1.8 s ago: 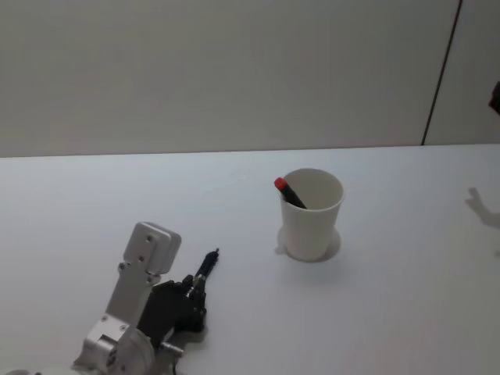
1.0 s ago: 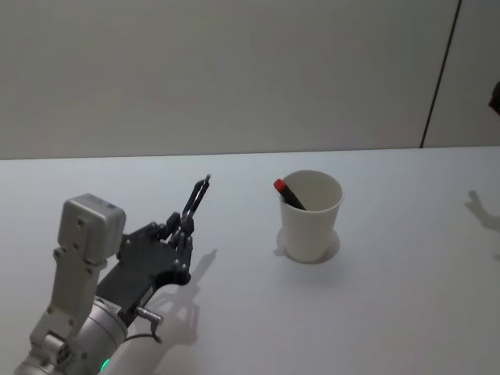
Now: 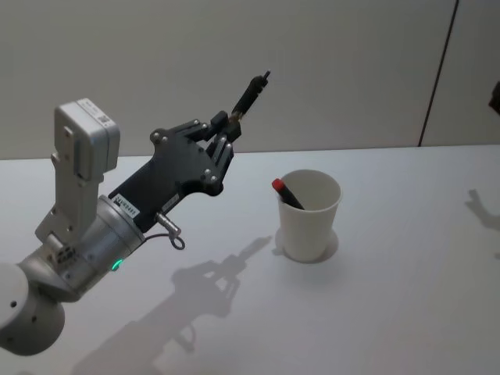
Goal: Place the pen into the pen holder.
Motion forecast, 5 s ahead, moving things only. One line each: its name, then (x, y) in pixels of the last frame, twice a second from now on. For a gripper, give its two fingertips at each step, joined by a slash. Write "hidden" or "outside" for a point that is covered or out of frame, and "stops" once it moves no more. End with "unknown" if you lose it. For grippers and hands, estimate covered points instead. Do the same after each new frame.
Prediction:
black pen: (235, 117) (244, 104) (247, 98) stops
robot's left gripper: (227, 119)/(236, 125) (235, 106)/(243, 113) (238, 102)/(246, 109) stops
robot's right gripper: (498, 84)/outside (491, 85)/outside (452, 89)/(498, 100) (400, 92)/(437, 111) (344, 89)/(373, 115) (340, 90)/(366, 112) (343, 89)/(367, 103) (312, 96)/(337, 110) (288, 104)/(315, 121) (275, 94)/(299, 115) (268, 85)/(289, 109)

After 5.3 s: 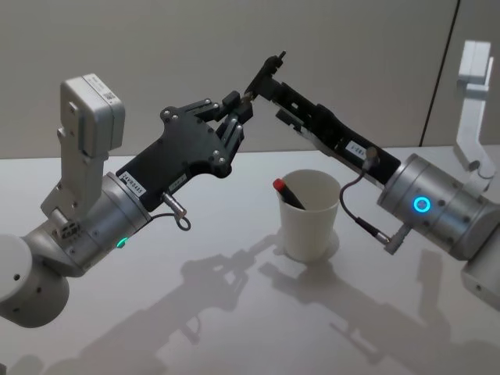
black pen: (248, 97) (248, 97) (248, 97) (248, 97) (248, 97) (248, 98) (248, 99) (248, 99) (249, 100) (249, 101) (258, 98)
robot's left gripper: (239, 101)/(247, 107) (239, 101)/(247, 107) (239, 101)/(247, 107) (239, 101)/(247, 107) (239, 101)/(247, 107) (239, 101)/(247, 107) (239, 101)/(247, 107) (239, 101)/(247, 107) (237, 96)/(251, 108) (227, 86)/(265, 117) (220, 83)/(270, 123)
robot's right gripper: (262, 80)/(282, 105) (255, 64)/(277, 90) (245, 58)/(267, 85) (243, 59)/(264, 85) (244, 60)/(262, 82) (249, 67)/(257, 77) (253, 71)/(256, 75) (254, 71)/(257, 75) (254, 72)/(258, 76) (254, 72)/(257, 76) (264, 66)/(268, 70)

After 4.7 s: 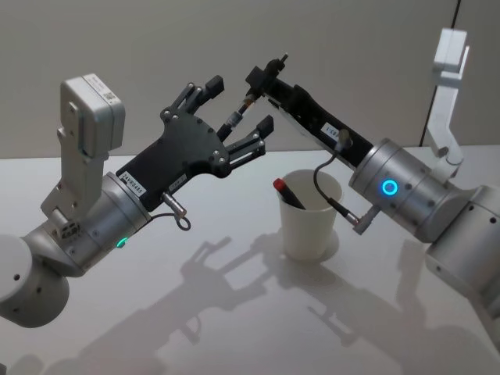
black pen: (249, 101) (263, 97) (311, 75) (366, 53) (392, 51) (375, 70) (349, 108) (360, 108) (348, 118) (335, 133) (318, 151)
robot's right gripper: (254, 71)/(257, 75) (277, 61)/(280, 65) (326, 38)/(330, 41) (387, 12)/(394, 15) (410, 12)/(417, 13) (375, 40)/(382, 39) (345, 79)/(352, 76) (353, 81)/(361, 78) (340, 90)/(348, 86) (326, 107)/(333, 102) (304, 128)/(311, 123)

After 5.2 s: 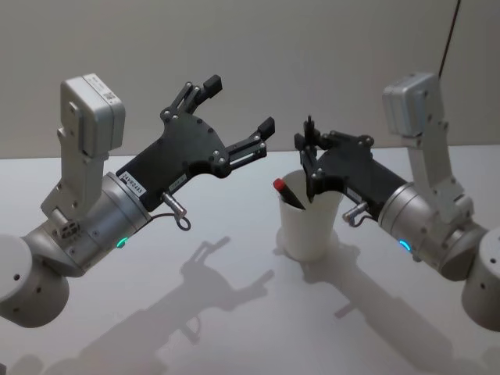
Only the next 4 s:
black pen: (310, 159) (301, 208) stops
robot's left gripper: (220, 83)/(270, 123) (220, 83)/(270, 123) (220, 83)/(270, 123) (220, 83)/(270, 123) (220, 83)/(270, 123) (217, 97)/(268, 132) (211, 120)/(261, 148) (208, 132)/(258, 157) (207, 132)/(257, 157)
robot's right gripper: (297, 136)/(305, 132) (287, 150)/(302, 140) (274, 159)/(309, 136) (296, 131)/(346, 102) (362, 86)/(420, 61) (373, 129)/(429, 108) (384, 172)/(438, 156) stops

